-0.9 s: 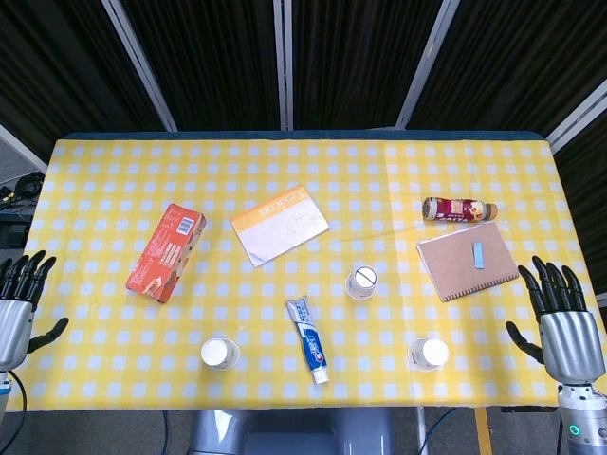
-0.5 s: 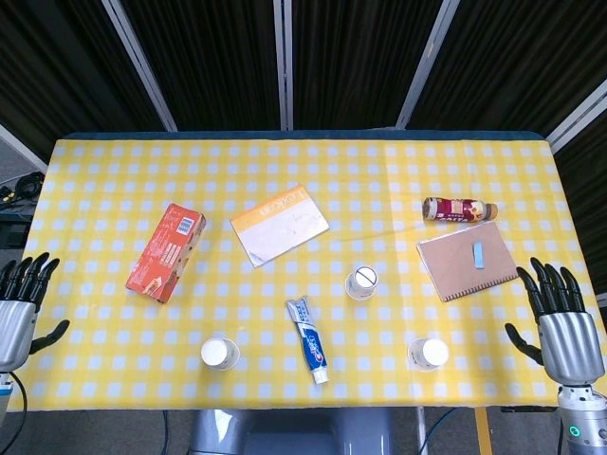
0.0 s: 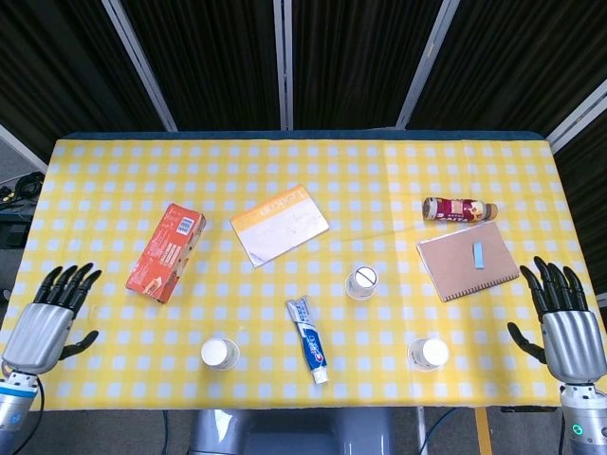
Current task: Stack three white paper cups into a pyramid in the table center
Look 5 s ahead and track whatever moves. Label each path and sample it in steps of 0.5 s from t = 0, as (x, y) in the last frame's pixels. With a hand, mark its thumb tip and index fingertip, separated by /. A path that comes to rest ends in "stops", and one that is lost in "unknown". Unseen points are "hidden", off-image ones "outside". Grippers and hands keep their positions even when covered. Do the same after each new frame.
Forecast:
white paper cup: (220, 354) (220, 354) (221, 353) (224, 349) (248, 311) (294, 275) (314, 277) (325, 280) stops
left robot hand: (97, 332)/(101, 271) (167, 356)/(191, 309) (203, 364)/(229, 328) (209, 359)/(230, 329) (232, 320)/(252, 291) (283, 282)/(302, 253) (304, 282)/(326, 254) (316, 286)/(341, 255) (298, 291)/(330, 245) (219, 295)/(240, 241) (162, 314)/(172, 258)
right robot hand: (509, 323)/(521, 266) (513, 323)/(527, 266) (516, 323)/(532, 265) (516, 323)/(533, 265) (522, 318)/(541, 259) (534, 309)/(556, 251) (540, 308)/(564, 250) (542, 307)/(567, 249) (535, 310)/(557, 252) (511, 322)/(523, 264) (468, 357)/(459, 295)

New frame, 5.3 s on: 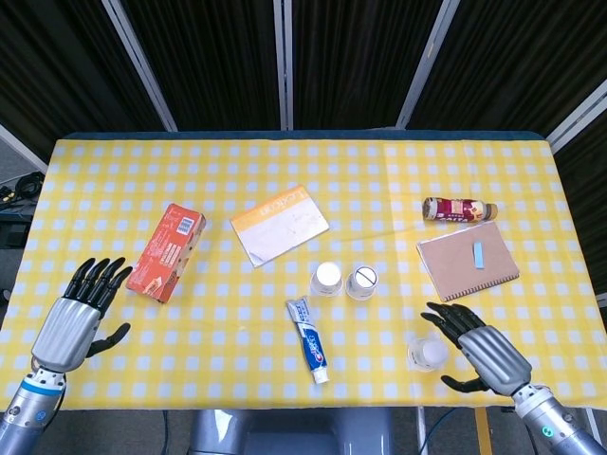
white paper cup: (428, 355) (428, 355) (428, 354) (428, 351) (422, 334) (405, 300) (353, 275) (344, 264) (346, 267) (349, 271) (353, 273)
left robot hand: (128, 325)/(132, 268) (130, 326)/(134, 269) (131, 326)/(137, 269) (131, 326)/(136, 268) (129, 324)/(133, 266) (126, 320)/(129, 262) (124, 317)/(126, 258) stops
right robot hand: (442, 377)/(421, 314) (430, 373)/(410, 315) (432, 369)/(416, 322) (434, 364)/(422, 330) (430, 347)/(418, 318) (414, 315)/(402, 285) (361, 289)/(348, 260) (350, 277)/(339, 249) (351, 279)/(340, 253) (353, 283)/(342, 256) (361, 287)/(345, 239)

